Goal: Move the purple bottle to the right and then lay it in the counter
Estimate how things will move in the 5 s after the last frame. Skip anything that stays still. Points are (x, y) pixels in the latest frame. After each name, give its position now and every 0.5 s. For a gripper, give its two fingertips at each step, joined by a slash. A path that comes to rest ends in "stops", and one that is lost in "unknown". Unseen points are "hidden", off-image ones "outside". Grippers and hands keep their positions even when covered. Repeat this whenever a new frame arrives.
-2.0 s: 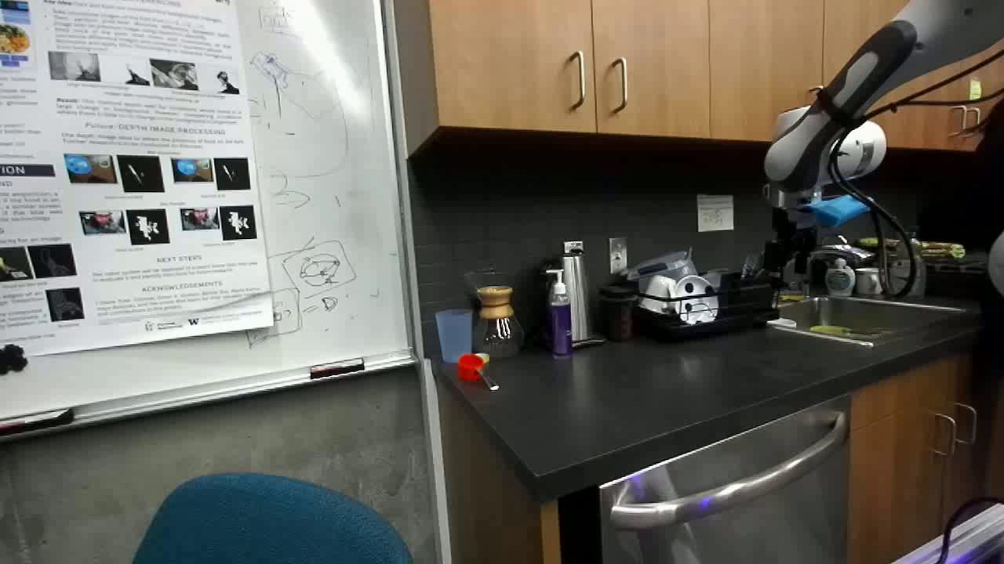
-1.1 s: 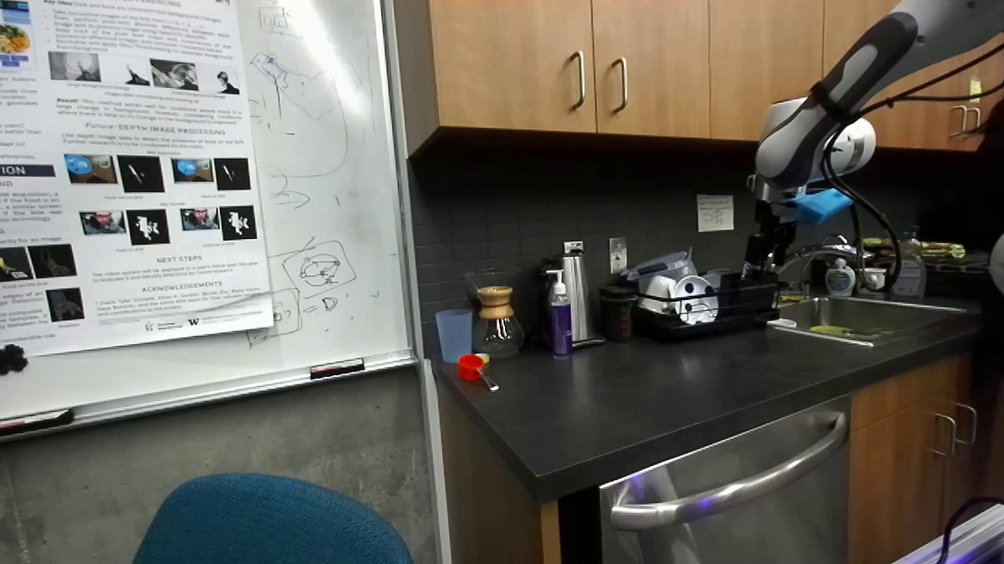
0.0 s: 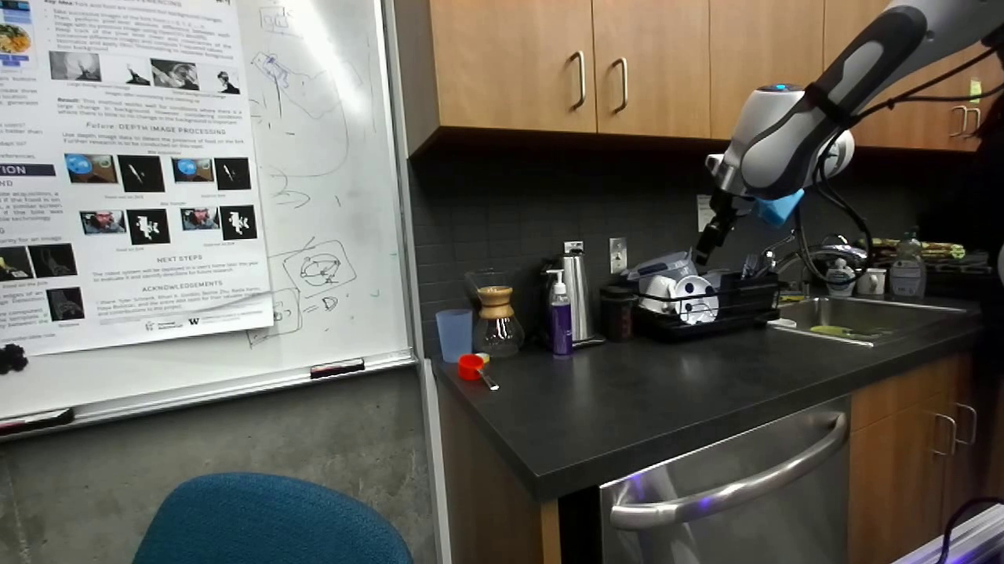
gripper: (716, 246)/(701, 263) (695, 250)/(682, 268) (677, 266)/(666, 285) (652, 269)/(644, 288) (643, 267)/(635, 287) (643, 268)/(635, 287) (642, 268)/(635, 287) (642, 268)/(634, 287) (642, 268)/(634, 287) (620, 267)/(609, 283) (592, 276)/(578, 289)

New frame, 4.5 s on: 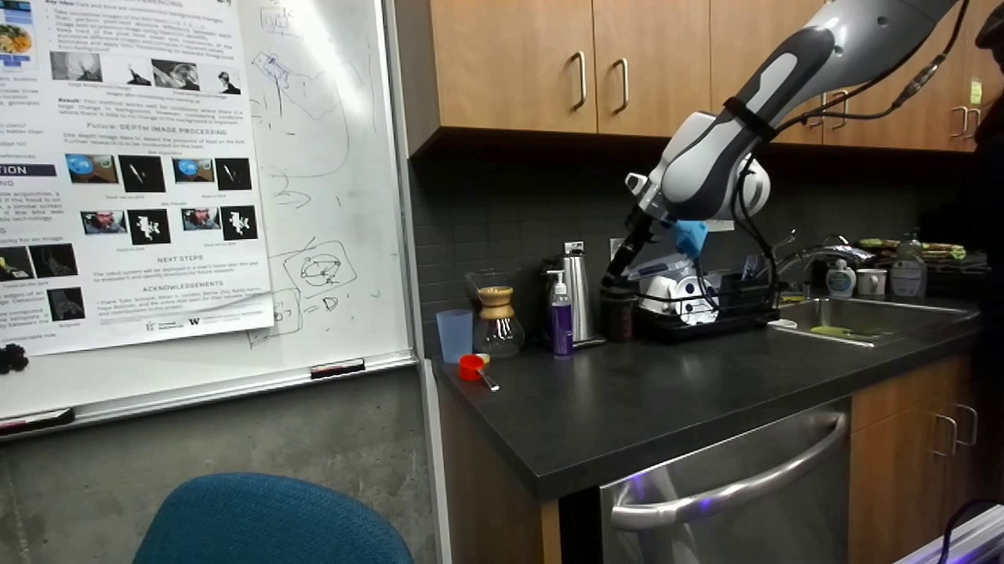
gripper: (618, 268)/(606, 284) (590, 275)/(577, 288) (584, 257)/(571, 264) (588, 261)/(575, 266) (588, 261)/(575, 266) (588, 262)/(575, 268) (591, 280)/(579, 286) (589, 283)/(575, 289) (588, 290)/(573, 296) (575, 284)/(560, 291) (567, 289)/(553, 299)

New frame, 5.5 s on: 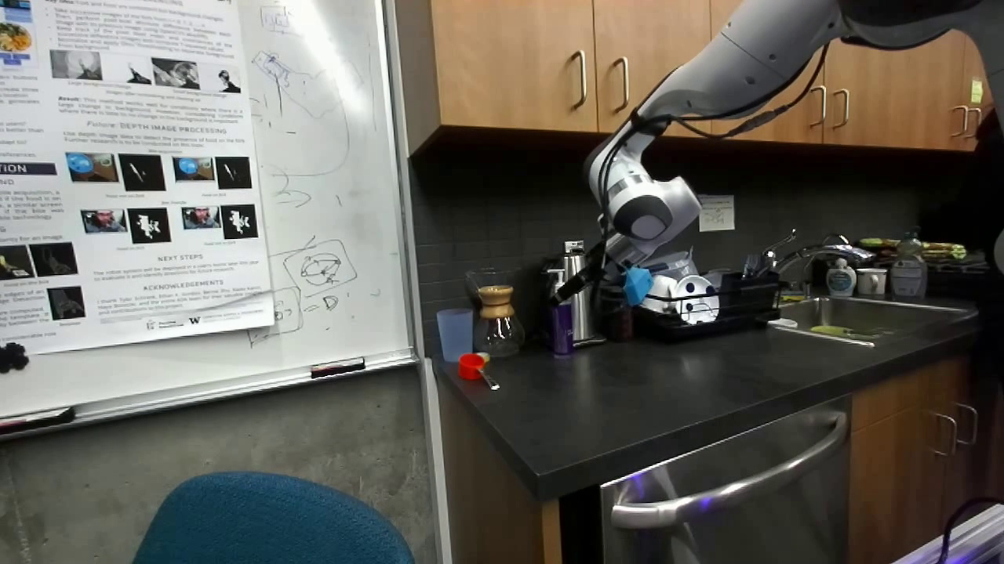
gripper: (566, 293)/(551, 303) (571, 284)/(553, 293) (583, 281)/(565, 290) (581, 294)/(564, 305) (571, 295)/(554, 307) (572, 296)/(554, 308) (565, 305)/(555, 313) (565, 307)/(559, 311) (575, 298)/(561, 308) (576, 294)/(558, 306) (568, 299)/(550, 311)

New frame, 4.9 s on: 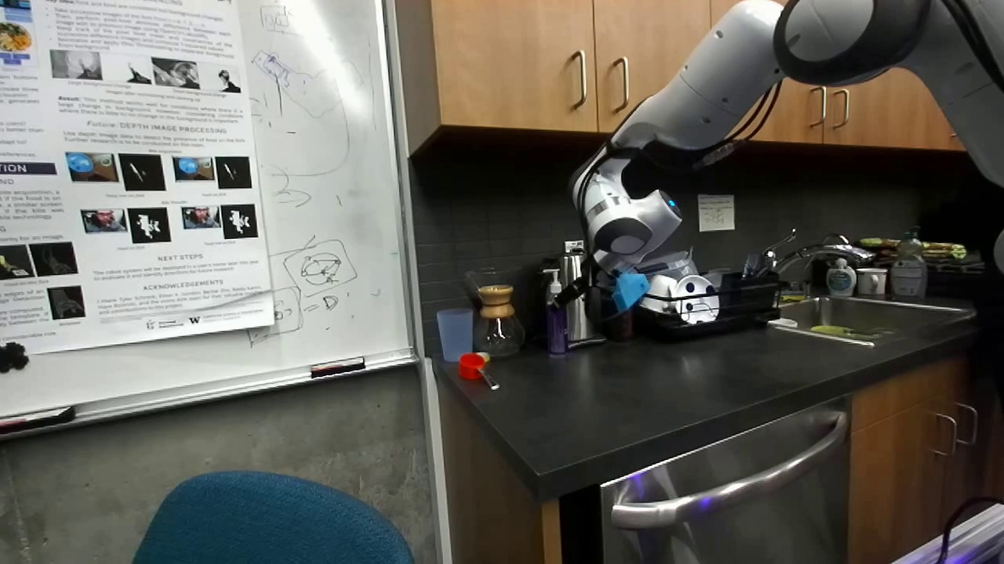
purple pump bottle: (555, 316) (553, 316) (554, 316) (567, 318) (583, 313) (606, 312) (630, 306) (655, 298) (671, 295) (681, 306) (682, 311)
gripper: (570, 298)/(552, 309) (559, 304)/(547, 313) (557, 305)/(547, 312) (569, 304)/(559, 311) (584, 297)/(574, 305) (606, 296)/(596, 305) (632, 291)/(621, 299) (661, 284)/(645, 289) (677, 280)/(659, 283) (689, 295)/(671, 300) (683, 296)/(665, 302)

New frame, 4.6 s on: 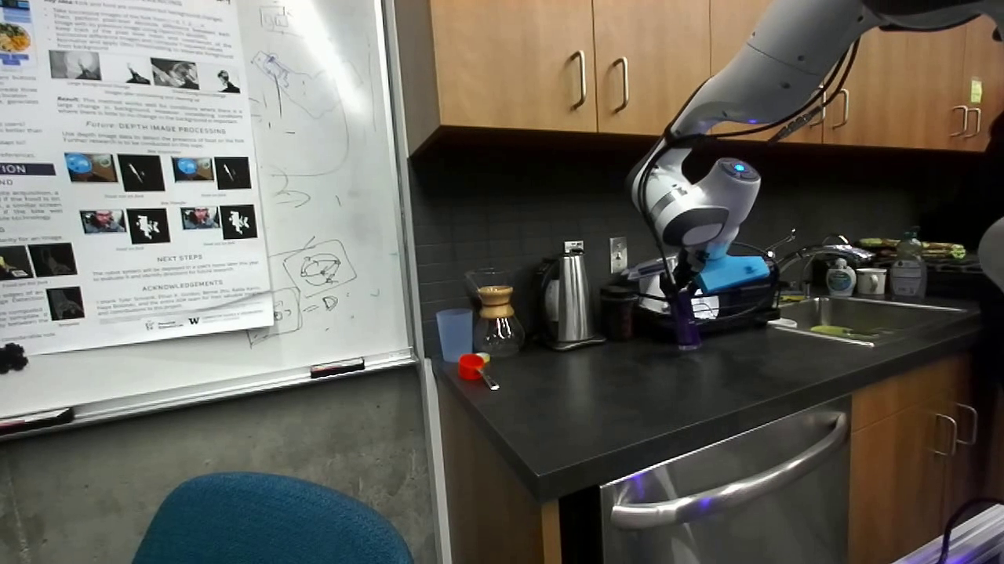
gripper: (688, 296)/(670, 301) (683, 297)/(665, 303) (699, 299)/(665, 309) (693, 295)/(659, 307) (678, 264)/(645, 276) (669, 262)/(655, 269) (676, 262)/(659, 270) (686, 264)/(662, 275) (689, 274)/(673, 282) (673, 277)/(673, 277) (649, 271)/(642, 273)

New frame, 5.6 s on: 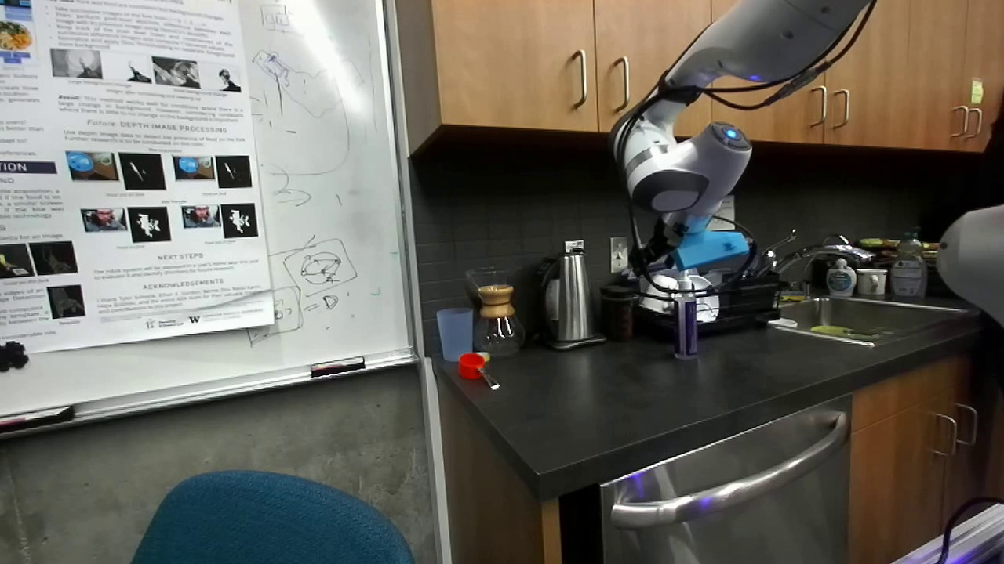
purple pump bottle: (686, 316) (687, 316) (687, 316) (687, 316) (685, 316) (674, 317) (643, 319) (606, 327) (593, 337) (594, 346) (593, 348)
gripper: (665, 267)/(637, 274) (677, 264)/(643, 272) (687, 257)/(652, 266) (698, 262)/(663, 271) (691, 271)/(673, 276) (679, 275)/(674, 276) (649, 276)/(645, 277) (622, 286)/(618, 284) (634, 316)/(625, 312) (657, 318)/(629, 312) (650, 310)/(619, 312)

